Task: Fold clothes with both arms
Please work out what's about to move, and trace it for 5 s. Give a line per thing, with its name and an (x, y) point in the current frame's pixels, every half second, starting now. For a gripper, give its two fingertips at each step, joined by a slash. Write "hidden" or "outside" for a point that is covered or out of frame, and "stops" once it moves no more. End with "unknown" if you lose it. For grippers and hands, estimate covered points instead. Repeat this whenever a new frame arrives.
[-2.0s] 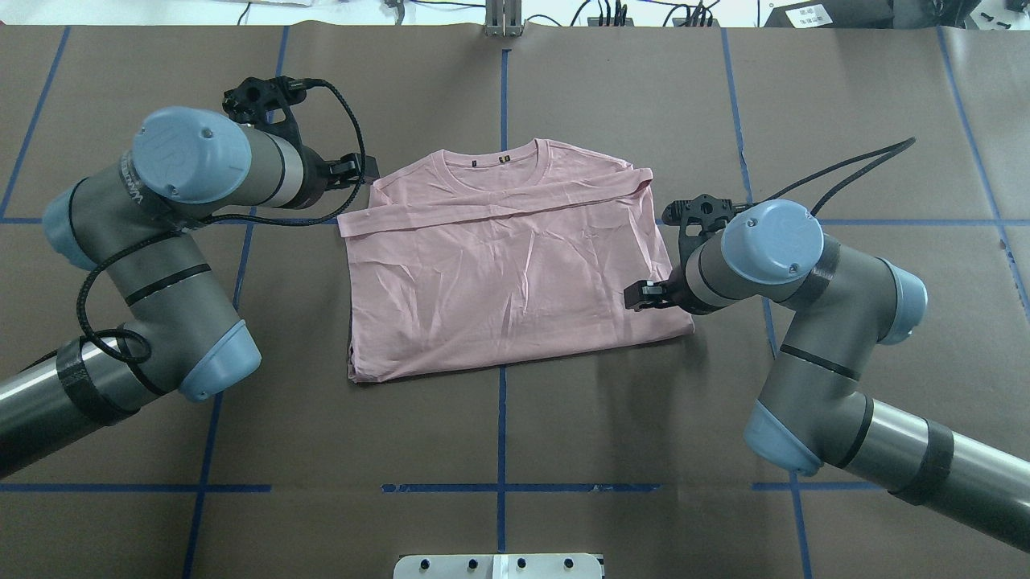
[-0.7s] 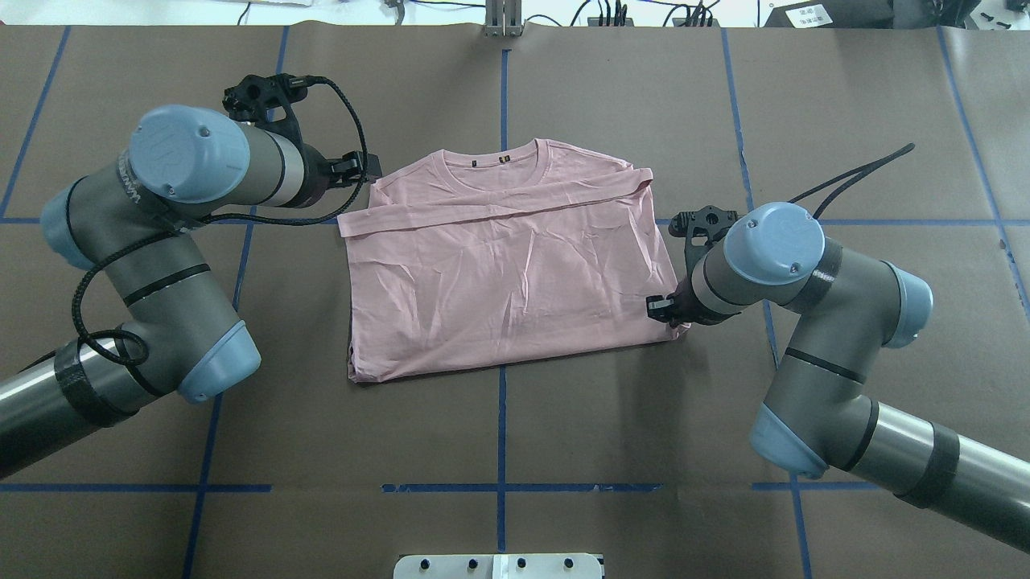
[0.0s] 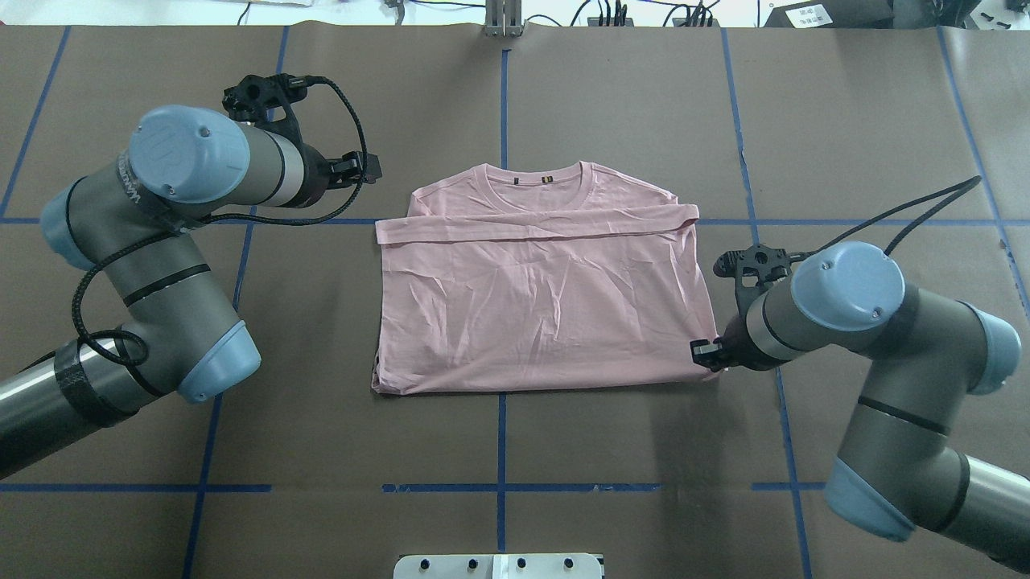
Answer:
pink shirt: (546, 286) (598, 358) (613, 389) (613, 389) (613, 389) (613, 389) (613, 389) (613, 389) (613, 389) (613, 389) (590, 378)
robot's left gripper: (313, 190)/(371, 176) (315, 190)/(374, 176) (332, 215)/(391, 201) (378, 343)/(437, 323) (391, 382)/(449, 360) (387, 388)/(444, 367) (388, 395)/(442, 375) (390, 398)/(441, 379) (409, 392)/(427, 386) (419, 387)/(420, 386) (399, 318)/(401, 318)
robot's right gripper: (714, 366)/(714, 366) (743, 503)/(743, 503) (712, 567)/(746, 564) (676, 454)/(744, 457) (676, 394)/(743, 403) (678, 385)/(745, 395) (680, 382)/(746, 393) (682, 379)/(748, 389) stops

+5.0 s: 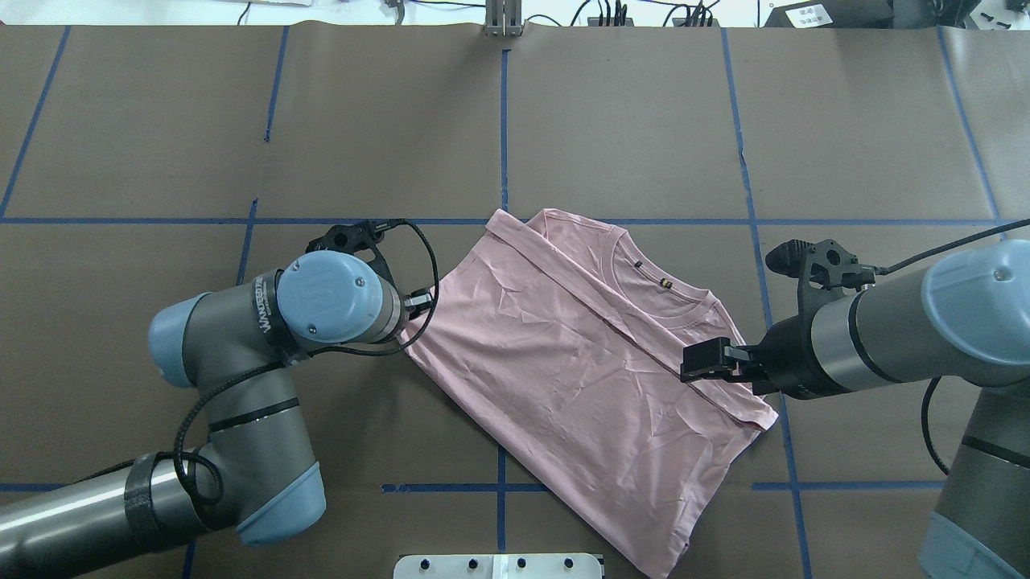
pink shirt: (589, 378) (550, 334) (522, 297) (516, 282) stops
robot's left gripper: (399, 316)/(400, 315) (402, 215)/(403, 215) (408, 147)/(410, 147) (419, 127)/(421, 127) (402, 129)/(446, 119) (360, 177)/(415, 161) (357, 328)/(413, 298) (371, 430)/(426, 395) (391, 439)/(445, 404) stops
robot's right gripper: (684, 375)/(750, 386) (686, 371)/(752, 382) (688, 365)/(754, 377) (688, 363)/(754, 376) (694, 350)/(760, 364) (704, 335)/(770, 349) (705, 332)/(771, 346) (702, 331)/(768, 345) (700, 328)/(766, 342) stops

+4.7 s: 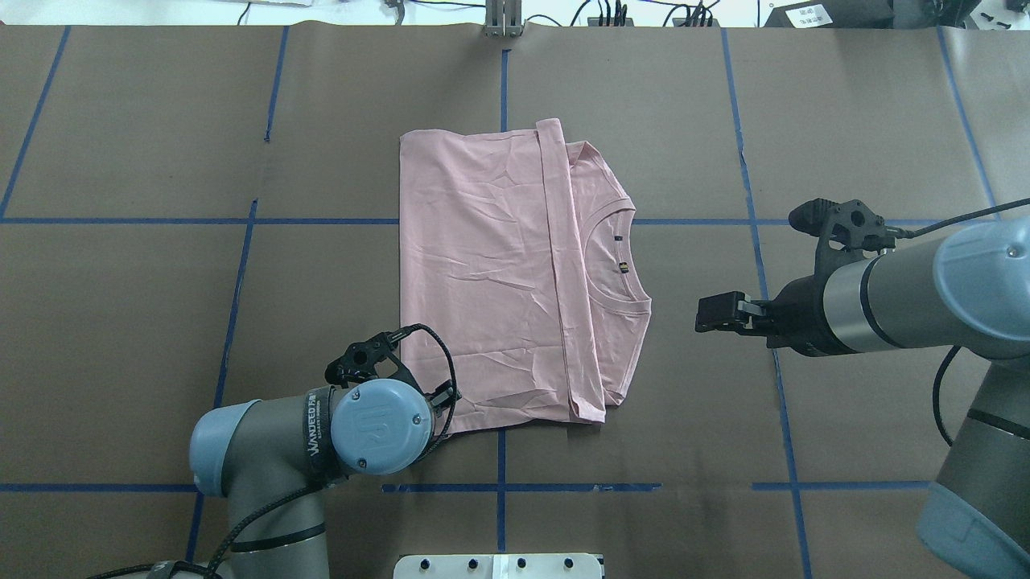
robot's left gripper: (391, 435)/(441, 403) (391, 438)/(441, 405) (398, 435)/(438, 410) (417, 424)/(425, 419) (421, 422)/(422, 421) stops
robot's right gripper: (699, 324)/(765, 339) (699, 324)/(765, 338) (699, 324)/(765, 338) (699, 323)/(765, 338) (693, 322)/(758, 337) (630, 314)/(692, 340) (604, 330)/(667, 356) (599, 353)/(661, 378) (586, 388)/(646, 413) (568, 390)/(625, 415) (571, 389)/(627, 414)

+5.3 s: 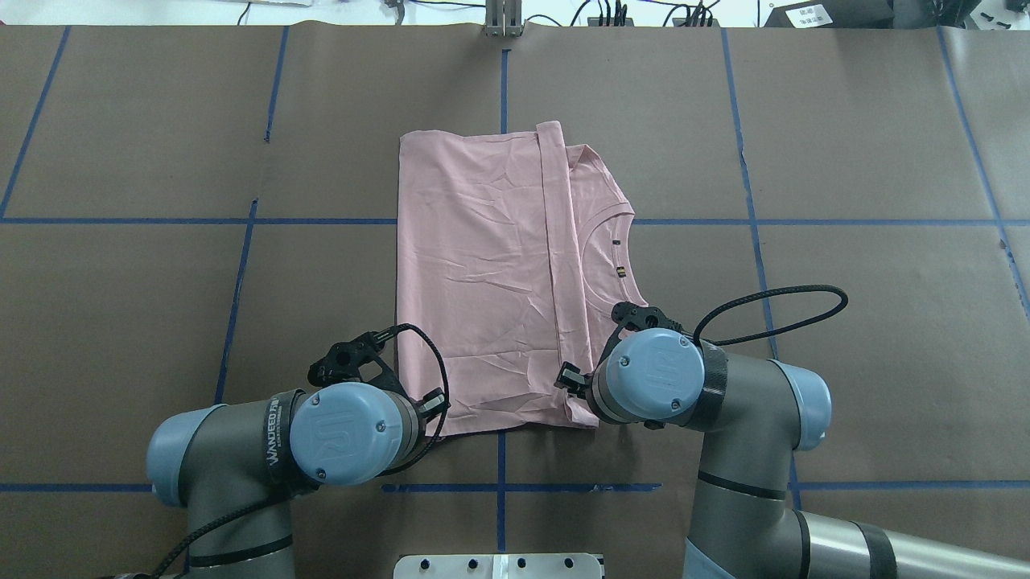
pink shirt: (512, 281) (514, 284) (515, 289) (514, 296) (512, 315) (512, 314) (513, 310) (514, 296) (517, 275) (519, 257) (520, 245)
robot's left gripper: (413, 423)/(414, 422) (413, 423)/(414, 422) (414, 423)/(415, 423) (412, 424)/(413, 424) (400, 459)/(401, 458) (393, 496)/(394, 495) (392, 439)/(393, 438) (401, 378)/(402, 377) (410, 289)/(411, 288) (397, 202)/(398, 202) (379, 185)/(408, 167)
robot's right gripper: (575, 390)/(628, 413) (592, 399)/(608, 406) (595, 400)/(597, 401) (594, 396)/(596, 397) (601, 420)/(603, 421) (591, 455)/(593, 456) (594, 405)/(596, 406) (583, 346)/(585, 347) (577, 276)/(579, 277) (576, 184)/(578, 185) (558, 131)/(584, 149)

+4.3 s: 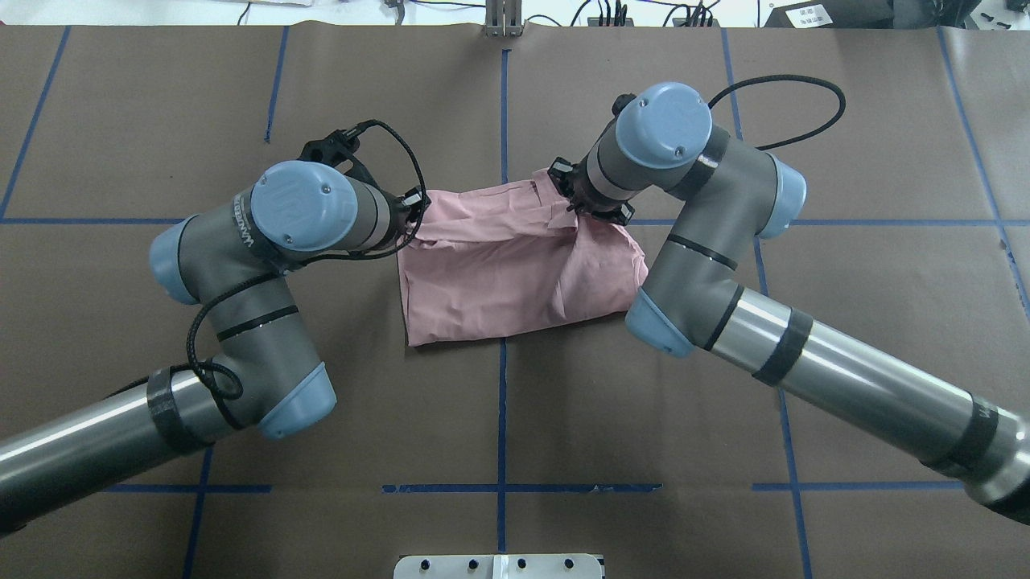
pink shirt: (518, 261) (519, 249) (520, 238) (521, 227) stops
robot's left gripper: (407, 227)/(408, 227) (386, 183)/(401, 174) (364, 187)/(412, 160) (273, 130)/(328, 111) (42, 83)/(106, 85) outside outside outside outside stops
robot's right gripper: (573, 210)/(575, 211) (562, 145)/(578, 156) (564, 103)/(610, 132) (654, 47)/(710, 67) (860, 65)/(930, 55) outside outside outside outside outside outside

